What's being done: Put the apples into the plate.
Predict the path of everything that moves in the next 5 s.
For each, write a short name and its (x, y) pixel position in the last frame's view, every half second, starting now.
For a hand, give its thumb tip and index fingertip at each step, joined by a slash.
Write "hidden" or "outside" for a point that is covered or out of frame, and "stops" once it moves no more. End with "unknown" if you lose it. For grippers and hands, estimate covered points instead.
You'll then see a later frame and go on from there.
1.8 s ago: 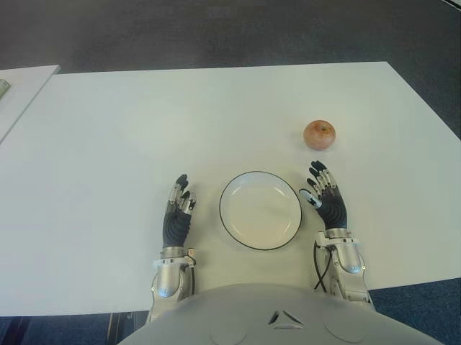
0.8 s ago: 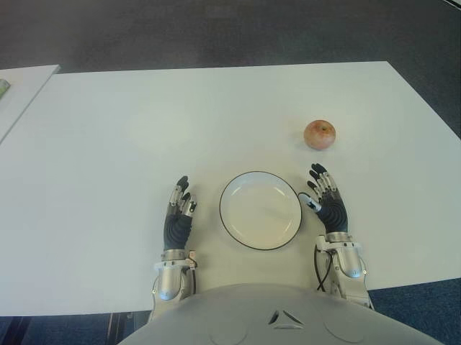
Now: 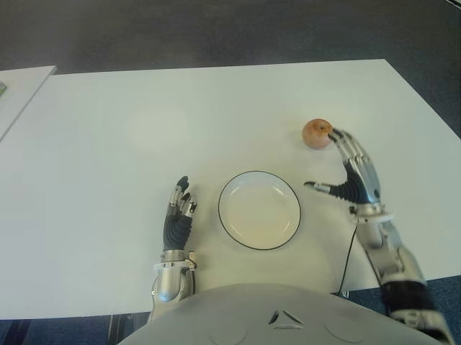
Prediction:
red-yellow apple: (318, 134) (320, 134) (318, 134) (318, 133) (318, 133) (319, 133) (321, 133) (324, 133) (326, 133) (327, 134) (329, 135)
right robot hand: (305, 184)/(329, 134) (287, 152)/(302, 111) (288, 151)/(303, 118) (286, 149)/(300, 117) (283, 147)/(297, 115) (285, 146)/(299, 115) (289, 145)/(303, 115) (293, 145)/(307, 115) (297, 145)/(312, 115) (299, 145)/(315, 116) (302, 146)/(318, 120)

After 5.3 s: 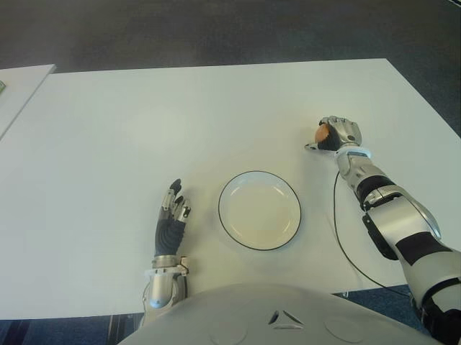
red-yellow apple: (331, 137) (333, 139) (334, 139) (334, 138) (329, 137) (312, 135) (295, 133) (279, 141) (264, 158) (248, 176) (245, 189)
left robot hand: (187, 201)/(173, 184) (184, 202)/(170, 186) (181, 202)/(167, 186) (179, 201)/(165, 185) (178, 200)/(164, 184) (179, 200)/(165, 184) (180, 200)/(166, 184) (180, 199)/(166, 183) (180, 197)/(165, 182) stops
right robot hand: (305, 147)/(320, 124) (306, 149)/(322, 127) (306, 148)/(323, 126) (306, 147)/(324, 126) (301, 147)/(318, 125) (287, 149)/(298, 122) (272, 151)/(279, 120) (259, 163)/(261, 129) (248, 184)/(244, 148) (237, 205)/(226, 168) (236, 221)/(222, 182)

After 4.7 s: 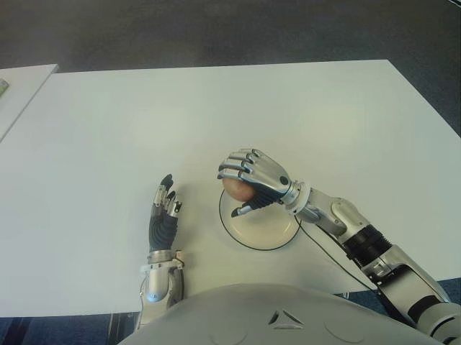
red-yellow apple: (241, 184) (248, 194) (256, 201) (265, 200) (267, 202) (270, 204) (270, 206) (270, 207) (271, 209) (272, 212) (278, 208)
left robot hand: (179, 195)/(164, 180) (179, 195)/(164, 180) (180, 195)/(165, 180) (184, 195)/(169, 181) (186, 196)/(171, 181) (188, 197)/(174, 182) stops
right robot hand: (232, 215)/(218, 177) (240, 226)/(225, 187) (249, 234)/(232, 195) (259, 233)/(241, 195) (263, 235)/(245, 197) (268, 236)/(248, 199) (269, 239)/(248, 202) (269, 242)/(248, 204) (270, 246)/(249, 207) (267, 241)/(250, 204) (265, 238)/(237, 194)

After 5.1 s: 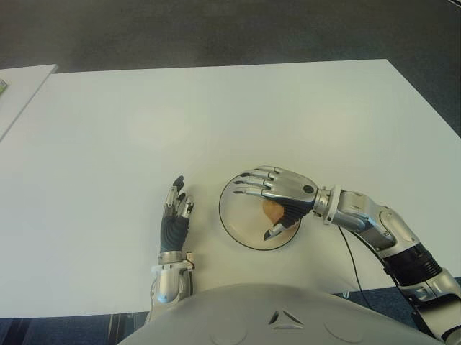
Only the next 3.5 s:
red-yellow apple: (279, 207) (276, 204) (273, 200) (271, 198) (275, 201) (279, 202) (277, 201) (270, 199)
right robot hand: (264, 238)/(233, 192) (283, 214)/(263, 172) (301, 189)/(292, 152) (319, 171)/(319, 140) (331, 177)/(334, 154) (337, 182)/(341, 165) (329, 187)/(333, 164) (322, 188)/(325, 163)

